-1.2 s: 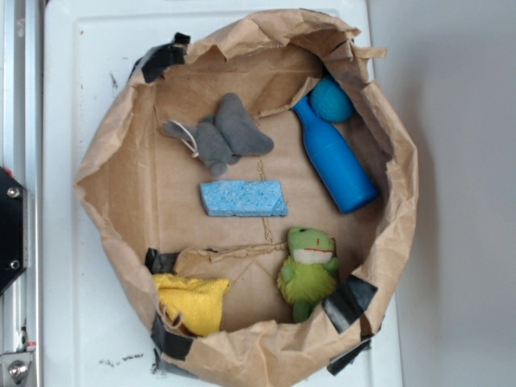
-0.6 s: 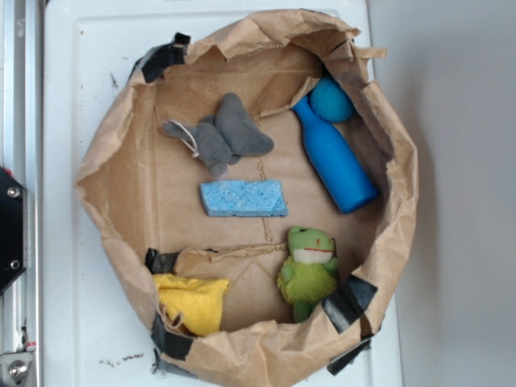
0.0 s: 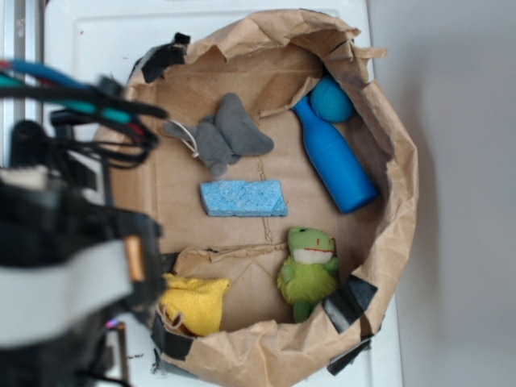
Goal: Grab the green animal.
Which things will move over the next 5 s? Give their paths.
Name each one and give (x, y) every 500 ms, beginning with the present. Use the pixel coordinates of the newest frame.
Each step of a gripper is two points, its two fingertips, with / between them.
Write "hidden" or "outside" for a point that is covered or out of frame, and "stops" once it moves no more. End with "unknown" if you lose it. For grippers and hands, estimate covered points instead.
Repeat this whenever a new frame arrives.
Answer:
black robot gripper: (145, 226)/(145, 310) (200, 192)/(191, 277) (211, 149)/(202, 235) (236, 149)/(225, 236) (290, 168)/(275, 245) (321, 170)/(305, 243) (293, 137)/(283, 210) (293, 141)/(283, 212) (311, 163)/(298, 232) (314, 167)/(302, 236) (305, 182)/(292, 251)

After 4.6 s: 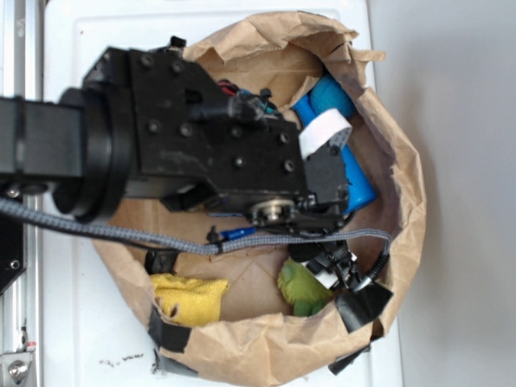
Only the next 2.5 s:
green plush frog: (308, 273) (308, 275) (308, 277) hidden (306, 271) (295, 238)
black robot gripper: (314, 168)/(302, 236) (302, 186)/(289, 254) (308, 216)/(295, 282) (325, 238)/(303, 286) (322, 237)/(303, 270) (306, 207)/(293, 240)

